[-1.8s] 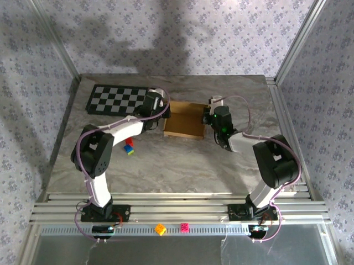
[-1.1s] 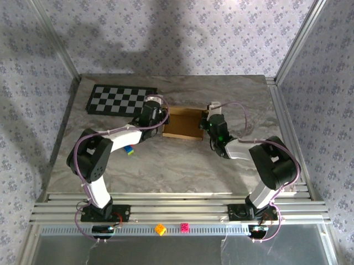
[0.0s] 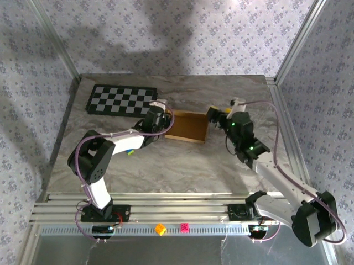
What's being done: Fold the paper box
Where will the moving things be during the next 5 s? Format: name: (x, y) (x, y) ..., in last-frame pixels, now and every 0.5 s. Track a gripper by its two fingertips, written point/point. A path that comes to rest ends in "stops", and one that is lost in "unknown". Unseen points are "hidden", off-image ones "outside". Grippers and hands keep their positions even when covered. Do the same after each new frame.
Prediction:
robot's left gripper: (168, 115)/(168, 115) (168, 113)/(168, 113) (169, 114)/(169, 114) (170, 114)/(170, 114) (169, 113)/(169, 113) (165, 128)/(170, 128) (161, 133)/(171, 131) (148, 127)/(156, 123) (156, 129)/(163, 125) (157, 141)/(164, 138) (156, 136)/(166, 131)
robot's right gripper: (212, 108)/(225, 110) (222, 95)/(228, 105) (209, 104)/(214, 115) (206, 111)/(210, 122) (205, 113)/(208, 121) (206, 121)/(209, 126) (207, 122)/(209, 125) (206, 124)/(208, 127) (206, 122)/(209, 125) (206, 128)/(212, 132) (204, 128)/(211, 132)

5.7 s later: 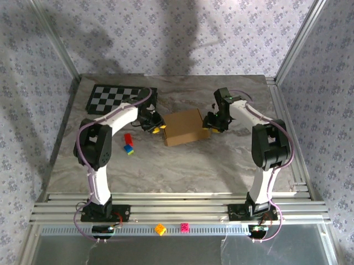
brown cardboard box: (185, 128) (184, 128) (184, 127) (185, 123) (187, 120) (188, 118) (190, 118) (195, 121) (198, 127) (200, 129) (201, 132)
robot's left gripper: (159, 130)/(164, 127) (160, 128)/(164, 125) (161, 128)/(163, 127) (162, 128)/(162, 128) (165, 127)/(165, 127) (168, 127)/(168, 127) (166, 128)/(170, 123) (178, 110)/(193, 116) (189, 131)/(196, 149) (190, 133)/(195, 149) (192, 134)/(196, 143)
robot's right gripper: (205, 128)/(213, 131) (205, 128)/(212, 130) (205, 127)/(212, 130) (206, 122)/(214, 126) (204, 117)/(212, 131) (197, 114)/(203, 124) (198, 112)/(201, 118) (208, 118)/(213, 124) (213, 124)/(218, 131) (213, 126)/(217, 133) (212, 125)/(217, 135)

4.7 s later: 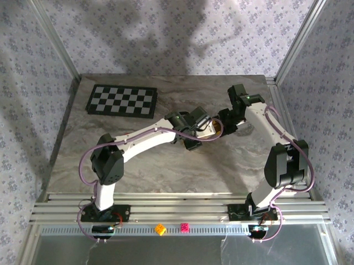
brown cardboard box: (201, 129) (201, 135) (197, 137) (193, 140) (193, 140) (193, 139) (191, 138) (191, 137) (190, 137) stops
robot's left gripper: (191, 132)/(196, 144) (191, 135)/(194, 143) (184, 138)/(186, 144) (180, 138)/(182, 144) (180, 139)/(182, 145) (178, 136)/(183, 146) (177, 134)/(183, 142) (176, 135)/(181, 141) (176, 134)/(181, 140) stops
robot's right gripper: (213, 126)/(217, 134) (213, 120)/(221, 133) (224, 114)/(230, 115) (215, 126)/(220, 122) (212, 123)/(214, 121) (213, 120)/(213, 120) (213, 120)/(213, 120) (211, 119)/(211, 119) stops

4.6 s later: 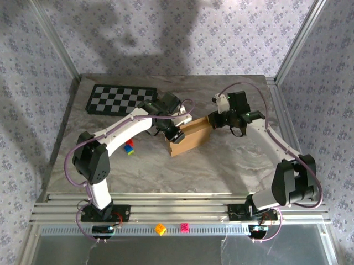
robot's left gripper: (175, 133)/(180, 139) (174, 132)/(180, 138) (170, 129)/(178, 136) (163, 124)/(172, 129) (157, 136)/(163, 137) (159, 137)/(165, 138) (161, 134)/(164, 135) (163, 134)/(163, 134) stops

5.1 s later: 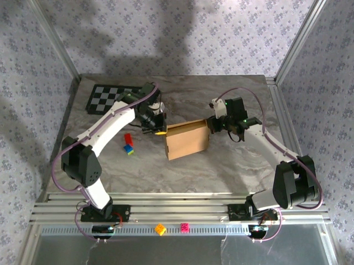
brown cardboard box: (188, 139) (187, 139) (186, 137) (186, 135) (187, 135) (185, 131) (186, 127) (188, 131) stops
robot's left gripper: (165, 133)/(165, 133) (165, 129)/(165, 129) (165, 129)/(165, 129) (166, 124)/(166, 124) (166, 123)/(166, 123) (167, 119)/(167, 119) (167, 118)/(167, 118) (165, 126)/(165, 126) (165, 126)/(165, 126) (166, 130)/(166, 130) (166, 131)/(166, 131)

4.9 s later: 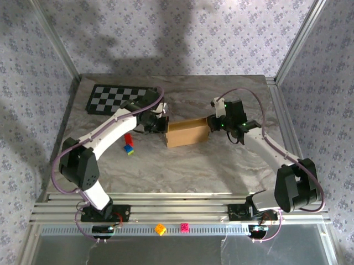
brown cardboard box: (188, 132) (188, 132) (188, 132) (188, 132) (188, 132) (188, 131) (189, 131) (192, 144) (193, 153) stops
robot's left gripper: (166, 131)/(166, 131) (165, 131)/(165, 131) (166, 131)/(166, 131) (166, 131)/(166, 131) (160, 131)/(169, 131) (156, 125)/(164, 119) (166, 128)/(167, 126) (160, 132)/(166, 126) (152, 129)/(159, 124) (112, 121)/(129, 110) (90, 140)/(111, 135)
robot's right gripper: (208, 119)/(209, 119) (206, 122)/(213, 121) (209, 114)/(215, 126) (206, 119)/(209, 132) (207, 120)/(208, 128) (207, 120)/(208, 127) (207, 120)/(208, 127) (211, 125)/(214, 131) (220, 143)/(229, 153) (239, 112)/(259, 121) (237, 127)/(256, 130)

